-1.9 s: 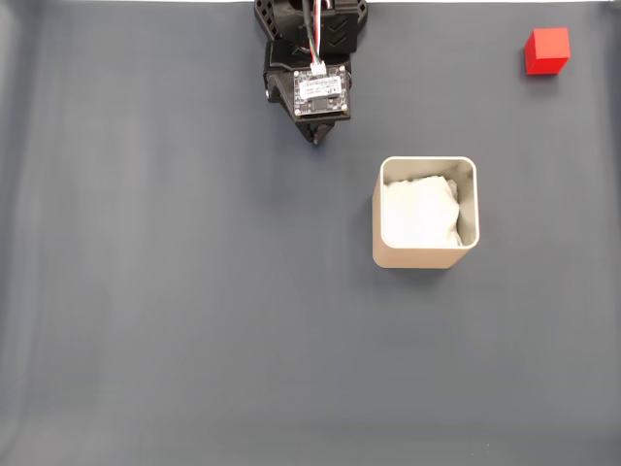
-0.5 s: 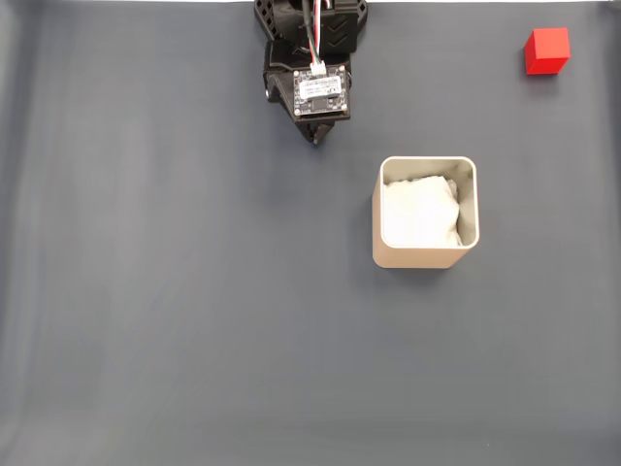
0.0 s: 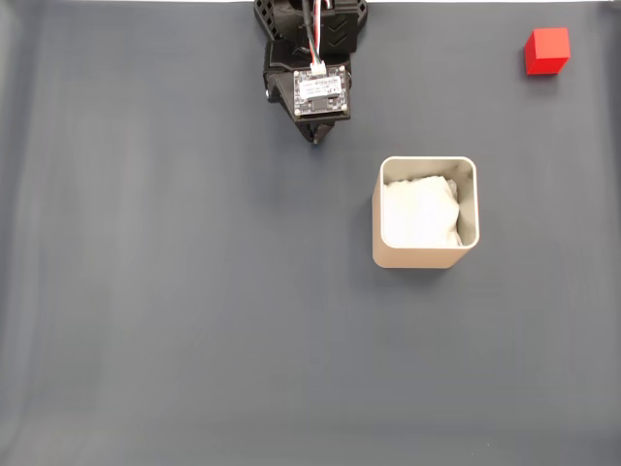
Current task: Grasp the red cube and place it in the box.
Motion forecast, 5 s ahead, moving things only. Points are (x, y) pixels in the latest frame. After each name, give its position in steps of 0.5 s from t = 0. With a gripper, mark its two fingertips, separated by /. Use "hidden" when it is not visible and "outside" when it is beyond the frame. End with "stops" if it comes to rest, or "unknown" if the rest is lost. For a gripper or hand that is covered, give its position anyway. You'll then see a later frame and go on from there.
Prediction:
black robot gripper: (312, 142)/(317, 144) (310, 142)/(315, 144) (309, 166)/(314, 167) (306, 190)/(314, 190) (331, 175)/(340, 174) (448, 116)/(459, 110) outside outside outside outside (497, 31)/(498, 3)

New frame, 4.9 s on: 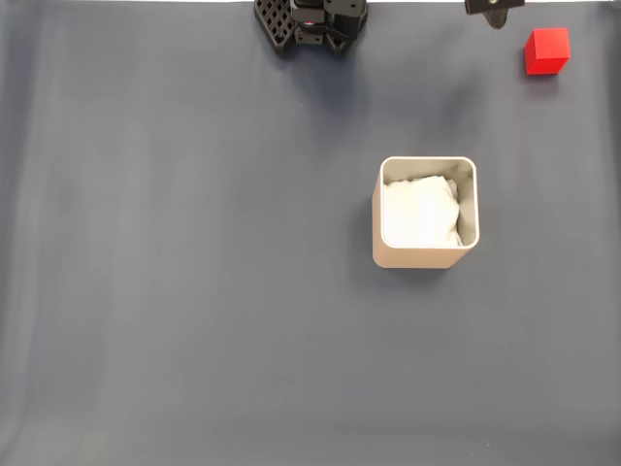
black robot gripper: (497, 27)/(498, 2) (499, 48)/(498, 9) (500, 65)/(498, 12) (512, 73)/(508, 14) (540, 81)/(534, 19) (557, 79)/(549, 17) (562, 70)/(555, 10) (567, 60)/(560, 3) (558, 64)/(552, 7) (550, 66)/(545, 10) (546, 70)/(542, 14)

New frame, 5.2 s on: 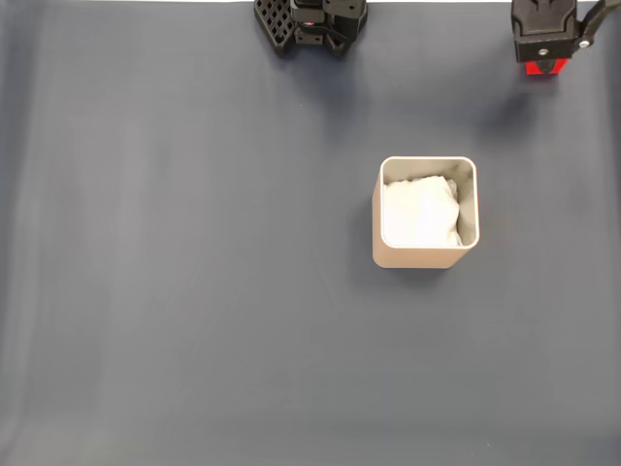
red cube: (547, 51) (547, 51) (547, 51) (545, 52) (533, 53) (533, 51) (552, 42) (556, 66) (550, 112) (511, 155) (481, 182)
black robot gripper: (545, 72)/(540, 16) (541, 76)/(538, 19) (541, 77)/(538, 23) (539, 77)/(537, 30) (527, 75)/(528, 34) (527, 71)/(529, 33) (544, 63)/(548, 23) (544, 86)/(555, 46) (533, 130)/(556, 90) (491, 171)/(521, 134) (460, 197)/(492, 161)

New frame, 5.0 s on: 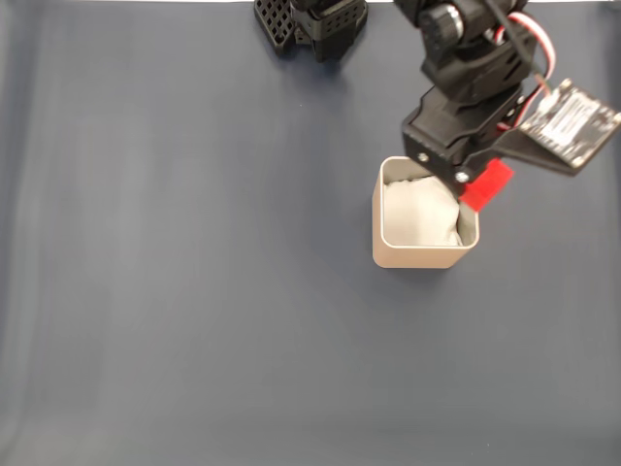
red cube: (481, 182) (454, 193) (444, 195) (444, 192) (444, 192) (435, 199) (426, 205) (418, 211) stops
black robot gripper: (460, 197)/(492, 161) (431, 204)/(466, 173) (420, 205)/(457, 175) (419, 202)/(456, 172) (419, 202)/(456, 172) (417, 206)/(455, 174) (414, 210)/(455, 175) (409, 210)/(446, 182) (387, 215)/(397, 213) (321, 204)/(330, 206) (309, 175)/(316, 177)

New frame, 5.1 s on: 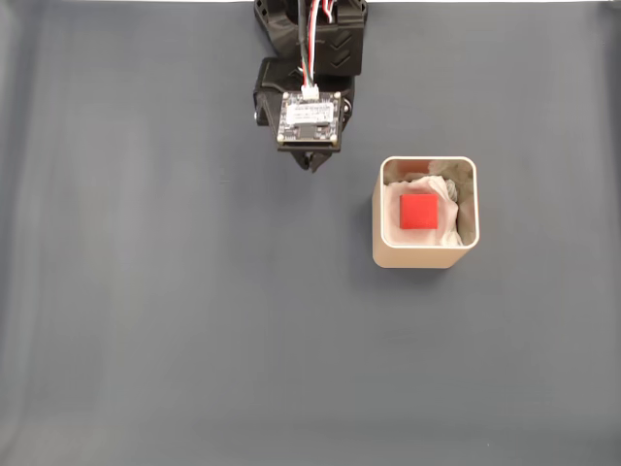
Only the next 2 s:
black robot gripper: (307, 169)/(313, 171) (306, 158)/(312, 160) (311, 152)/(316, 154) (311, 144)/(316, 146) (310, 142)/(314, 144)

